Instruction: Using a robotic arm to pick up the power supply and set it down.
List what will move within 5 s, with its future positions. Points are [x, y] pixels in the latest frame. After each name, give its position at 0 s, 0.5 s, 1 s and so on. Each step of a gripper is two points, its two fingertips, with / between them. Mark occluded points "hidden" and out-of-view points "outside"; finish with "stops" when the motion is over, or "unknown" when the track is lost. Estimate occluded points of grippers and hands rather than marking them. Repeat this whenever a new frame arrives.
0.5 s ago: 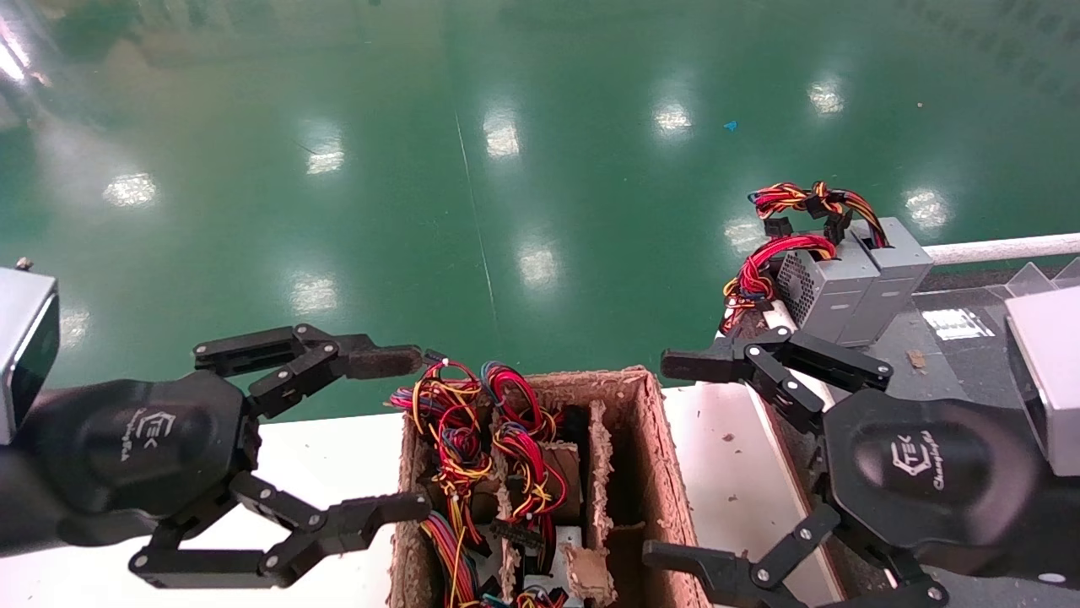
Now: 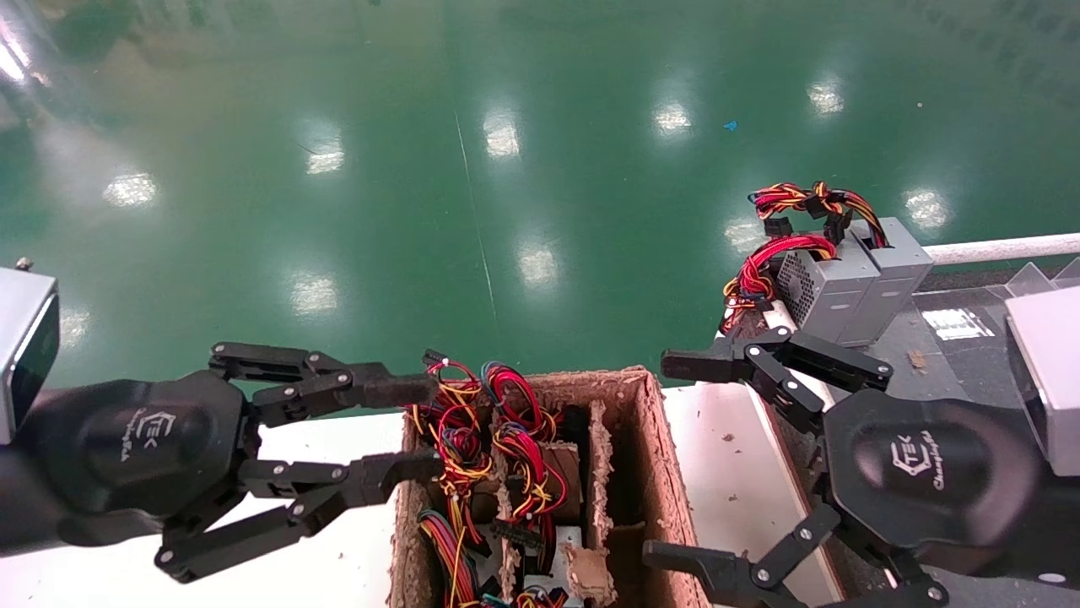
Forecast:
grey power supply with cable bundle: hidden hidden hidden hidden hidden hidden hidden hidden hidden [618, 578] [721, 460]
robot's left gripper: [415, 412]/[414, 323] [423, 378]/[423, 352] [424, 370]/[423, 359] [422, 387]/[421, 343] [408, 426]/[408, 313] [391, 453]/[393, 296] stops
robot's right gripper: [655, 557]/[661, 409] [655, 557]/[661, 409] [652, 585]/[656, 436] outside/[633, 595] outside outside outside outside outside outside [781, 453]/[785, 414]

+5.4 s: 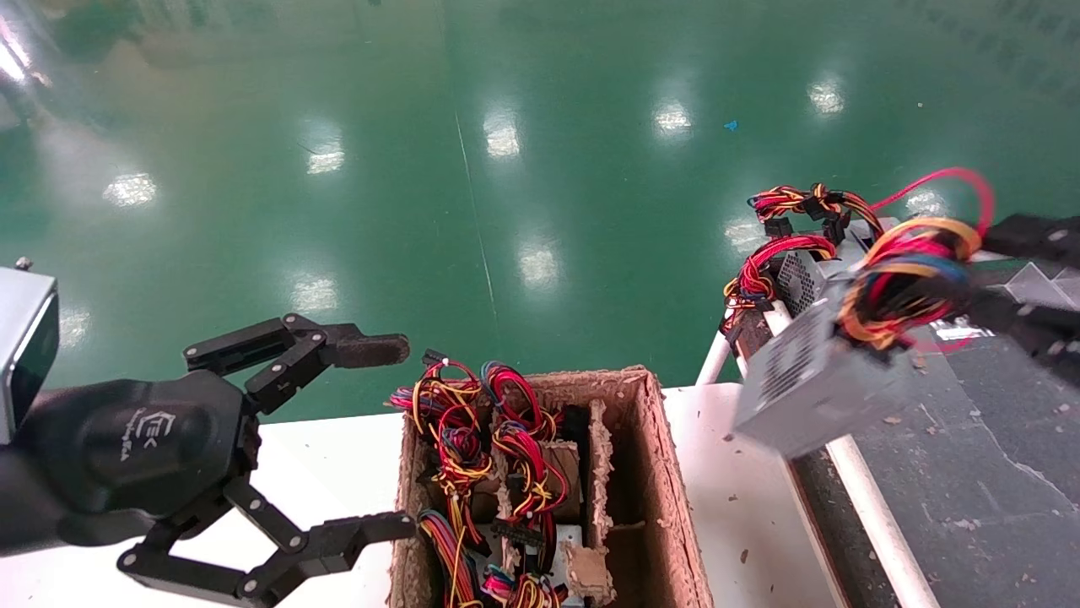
grey power supply with cable bundle: [847, 345] [1009, 343] [999, 334] [958, 287] [945, 268] [937, 249] [938, 261] stops
robot's right gripper: [916, 309]/[927, 280] [1071, 278]/outside [1053, 275]/[1072, 258] [993, 230]/[1010, 215] [953, 198]/[968, 184] [925, 183]/[939, 169] [921, 189]/[938, 173] [920, 181]/[956, 150] [875, 188]/[925, 135] [806, 235]/[851, 167] [748, 301]/[782, 220]

